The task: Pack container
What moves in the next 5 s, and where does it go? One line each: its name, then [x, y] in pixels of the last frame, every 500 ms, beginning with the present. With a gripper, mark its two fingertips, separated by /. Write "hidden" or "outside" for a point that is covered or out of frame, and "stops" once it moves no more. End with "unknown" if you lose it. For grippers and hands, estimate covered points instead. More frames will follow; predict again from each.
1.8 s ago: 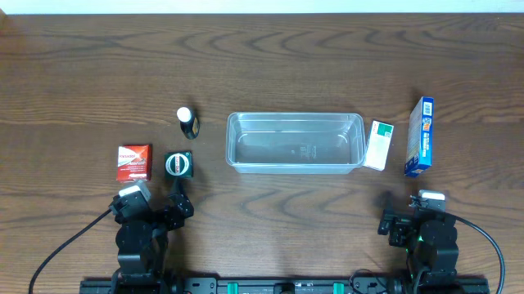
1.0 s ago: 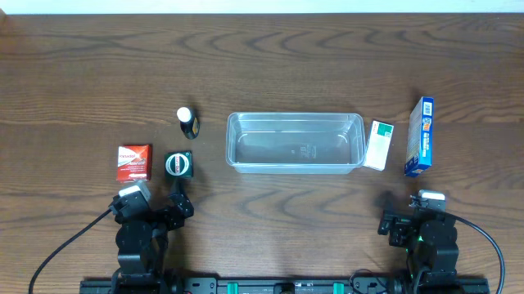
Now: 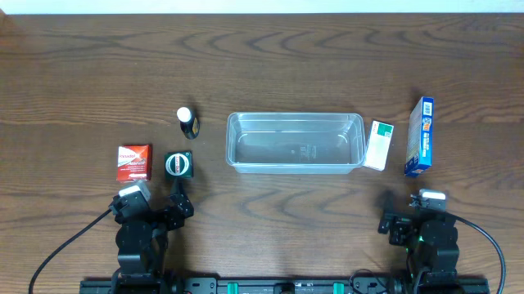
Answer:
blue fever patch box: [419, 136] [419, 136] [419, 136] [419, 137] [419, 138] [419, 139] [407, 119] [348, 116] [319, 126] [319, 131] [319, 133]
robot's right gripper: [389, 201]/[432, 207] [371, 183]/[409, 183] [390, 153]/[435, 162] [411, 115]/[454, 127] [410, 130]/[437, 141] [419, 136]/[424, 138] [423, 112]/[425, 113] [352, 112]/[352, 112] [320, 126]/[320, 126] [319, 130]/[320, 126] [324, 139]/[327, 114]

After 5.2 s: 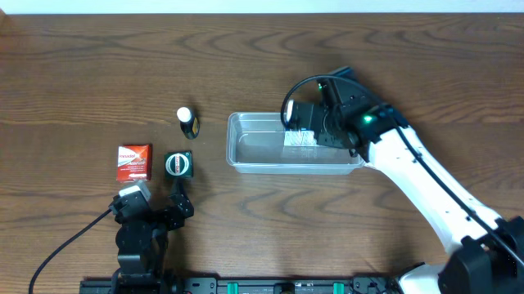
blue fever patch box: [319, 134] [319, 135] [320, 144] [321, 151] [319, 151] stops
white and green box: [378, 145] [378, 145] [378, 145] [378, 145] [378, 145] [378, 145] [378, 145] [378, 145] [381, 149] [386, 155] [410, 128]
robot's right gripper: [322, 128]/[325, 110] [330, 111]/[330, 111] [329, 139]/[329, 139] [325, 147]/[325, 147] [319, 158]/[319, 158] [322, 150]/[328, 146] [387, 126]/[418, 135] [379, 128]/[406, 139] [371, 138]/[396, 148] [380, 149]/[397, 155] [404, 121]/[420, 125]

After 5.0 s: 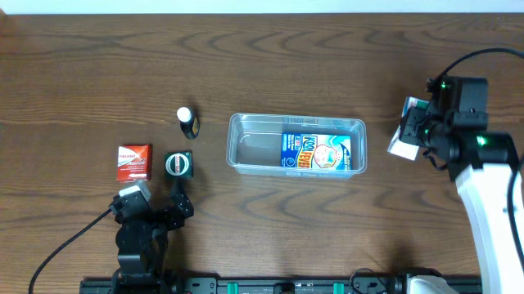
white and green box: [410, 128] [347, 127] [331, 133] [327, 131] stops
robot's left gripper: [141, 190]/[178, 179] [141, 190]/[178, 179] [141, 190]/[178, 179] [141, 190]/[178, 179] [141, 190]/[178, 179] [141, 190]/[178, 179] [141, 190]/[178, 179] [137, 195]/[176, 182] [107, 147]/[150, 133] [101, 167]/[141, 156] [108, 165]/[146, 162]
robot's right gripper: [404, 121]/[420, 125] [332, 120]/[345, 111] [324, 144]/[328, 131] [325, 147]/[324, 133] [325, 131]/[343, 93] [382, 131]/[428, 139] [404, 135]/[445, 157] stops

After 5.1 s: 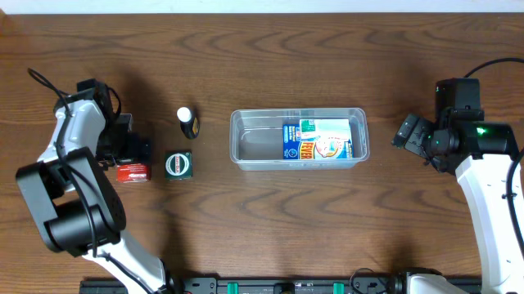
red Panadol box: [134, 163] [127, 159] [120, 155] [179, 137] [243, 119] [259, 128] [255, 139] stops
robot's left gripper: [109, 165]/[147, 162] [115, 171]/[150, 169] [110, 156]/[135, 153] [140, 135]/[168, 134] [233, 117]/[258, 122] [248, 130]/[271, 132] [242, 131]/[274, 133] [222, 111]/[265, 118] [154, 106]/[196, 107] [166, 111]/[198, 113] [177, 111]/[190, 112]

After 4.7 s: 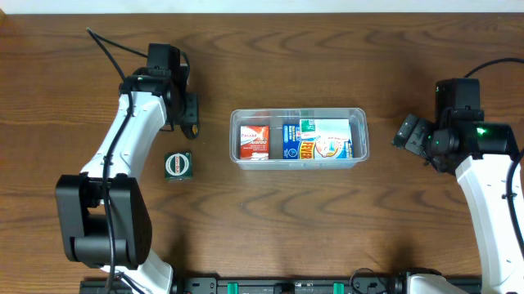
dark bottle with white cap: [188, 123] [189, 125] hidden hidden [272, 130] [274, 131] [275, 131] [275, 131] [276, 131] [281, 130] [284, 130]
robot's left gripper: [174, 111]/[192, 111] [181, 113]/[190, 113] [197, 106]/[207, 108] [255, 113]/[265, 114] [266, 118]/[275, 118] [268, 117]/[277, 116] [268, 116]/[277, 115] [266, 116]/[275, 115] [261, 115]/[281, 112] [228, 101]/[254, 97] [262, 108]/[286, 109]

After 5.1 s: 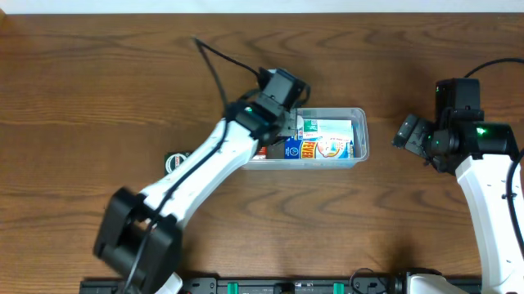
robot's left gripper: [267, 113]/[290, 115] [283, 116]/[304, 124] [316, 128]/[319, 130] [324, 135]/[327, 137] [315, 126]/[318, 129] [298, 118]/[301, 120] [289, 121]/[293, 124] [256, 111]/[283, 122] [145, 142]/[190, 133] [151, 153]/[190, 147] [161, 163]/[197, 159]

